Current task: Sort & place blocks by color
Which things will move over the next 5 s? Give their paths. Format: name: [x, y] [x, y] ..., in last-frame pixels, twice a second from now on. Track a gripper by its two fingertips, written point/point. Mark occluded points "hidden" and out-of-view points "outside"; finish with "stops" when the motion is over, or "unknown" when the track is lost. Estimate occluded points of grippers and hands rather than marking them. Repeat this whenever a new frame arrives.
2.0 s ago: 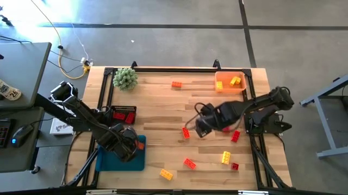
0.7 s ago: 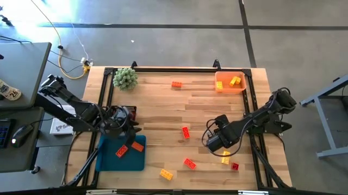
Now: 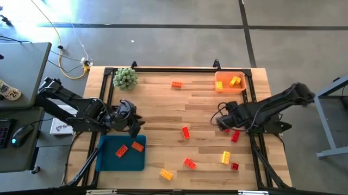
dark red brick: [226, 128] [226, 128] [226, 128] hidden [197, 122] [185, 118] [175, 118] [165, 119] [162, 119] [162, 117] [163, 114]
robot's left gripper: [142, 118]/[145, 122] [143, 115]/[146, 119] [143, 113]/[147, 117] [144, 112]/[147, 115] [147, 114]/[150, 118] [155, 111]/[158, 115] [161, 110]/[161, 116] [161, 112]/[161, 119] stops
robot's right gripper: [227, 120]/[234, 119] [224, 127]/[229, 125] [224, 130]/[230, 128] [223, 132]/[226, 131] [196, 126]/[198, 125] [185, 122]/[186, 119] [171, 125]/[171, 121] [164, 125]/[164, 121] [162, 123]/[161, 120] [162, 120]/[162, 116] [163, 117]/[163, 113]

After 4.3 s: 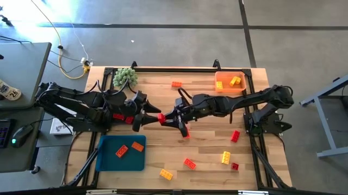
dark red brick: [162, 119] [163, 116] [164, 112] [165, 110] [163, 109] [162, 107] [162, 108] [160, 110] [151, 115] hidden hidden
robot's left gripper: [161, 113]/[160, 121] [161, 112]/[161, 120] [161, 114]/[160, 122] [162, 107]/[162, 115] [163, 102]/[163, 110] [165, 104]/[165, 111] [166, 106]/[165, 109] [165, 107]/[165, 111] [154, 112]/[155, 116] [131, 113]/[133, 116] [128, 110]/[130, 114]
robot's right gripper: [162, 122]/[162, 118] [162, 117]/[163, 114] [164, 109]/[165, 105] [164, 114]/[165, 111] [163, 115]/[164, 112] [162, 114]/[162, 111] [162, 115]/[163, 112] [162, 116]/[164, 110] [168, 120]/[171, 113] [170, 121]/[173, 114] [171, 121]/[174, 115]

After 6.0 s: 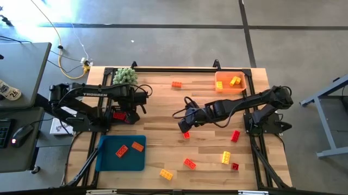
red-orange brick: [186, 132] hidden hidden [186, 133] hidden hidden [160, 110] [158, 110] [154, 114] [148, 123] [141, 131]
robot's left gripper: [127, 110]/[130, 116] [127, 111]/[130, 117] [133, 107]/[137, 112] [135, 104]/[139, 110] [142, 109]/[144, 114] [148, 108]/[152, 110] [153, 106]/[157, 107] [155, 106]/[159, 107] [156, 107]/[160, 108] [158, 109]/[159, 110] [146, 122]/[148, 123]
robot's right gripper: [181, 124]/[187, 121] [181, 131]/[188, 127] [182, 135]/[189, 132] [185, 137]/[190, 134] [182, 138]/[184, 136] [168, 129]/[169, 126] [165, 115]/[166, 111] [161, 114]/[162, 110] [161, 113]/[162, 109] [161, 115]/[163, 110] [165, 122]/[168, 115]

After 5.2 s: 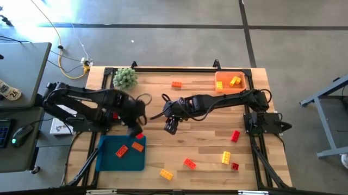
red-orange brick: [139, 134] [135, 142] [132, 150] [130, 156] stops
robot's left gripper: [137, 130]/[138, 132] [130, 140]/[131, 143] [130, 143]/[131, 148] [130, 142]/[132, 147] [141, 131]/[143, 136] [162, 124]/[163, 129] [164, 122]/[165, 126] stops
robot's right gripper: [167, 122]/[170, 115] [168, 121]/[171, 114] [168, 122]/[172, 115] [178, 127]/[182, 121] [192, 129]/[199, 124] [199, 131]/[206, 127] [203, 128]/[209, 123] [222, 132]/[230, 130] [226, 145]/[234, 145] [224, 155]/[232, 155] [224, 158]/[231, 158]

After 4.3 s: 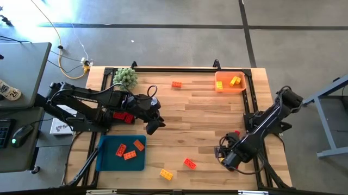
yellow brick: [226, 158] hidden hidden hidden [215, 139] hidden hidden hidden [229, 82] stops
robot's left gripper: [164, 121]/[165, 125] [164, 121]/[165, 125] [164, 121]/[165, 125] [164, 121]/[165, 125] [165, 118]/[166, 123] [165, 101]/[167, 105] [165, 84]/[168, 87] [165, 82]/[167, 85] [165, 82]/[167, 85] [165, 82]/[167, 86] [163, 79]/[166, 84]
robot's right gripper: [224, 152]/[231, 152] [224, 158]/[232, 157] [223, 159]/[230, 159] [221, 158]/[225, 158] [214, 136]/[217, 136] [219, 100]/[223, 99] [224, 77]/[228, 76] [225, 80]/[228, 79] [226, 84]/[229, 82] [224, 85]/[230, 82] [221, 77]/[226, 75]

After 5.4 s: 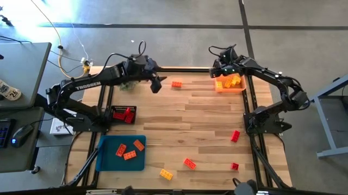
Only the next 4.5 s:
orange brick: [177, 84] [177, 84] [177, 84] [177, 84] [177, 84] [177, 85] [176, 86] [175, 87] [173, 88] [166, 91]
robot's left gripper: [163, 69]/[166, 77] [167, 57]/[170, 66] [173, 66]/[174, 74] [178, 73]/[179, 79] [177, 78]/[178, 84] [177, 80]/[178, 87] [176, 84]/[176, 90] [176, 87]/[176, 90] [171, 88]/[171, 91] [166, 89]/[166, 93]
robot's right gripper: [213, 73]/[219, 72] [203, 75]/[208, 75] [199, 78]/[204, 78] [197, 80]/[202, 80] [197, 80]/[203, 80] [197, 80]/[202, 80] [197, 81]/[202, 80] [197, 81]/[202, 80] [196, 83]/[201, 81] [195, 86]/[199, 84]

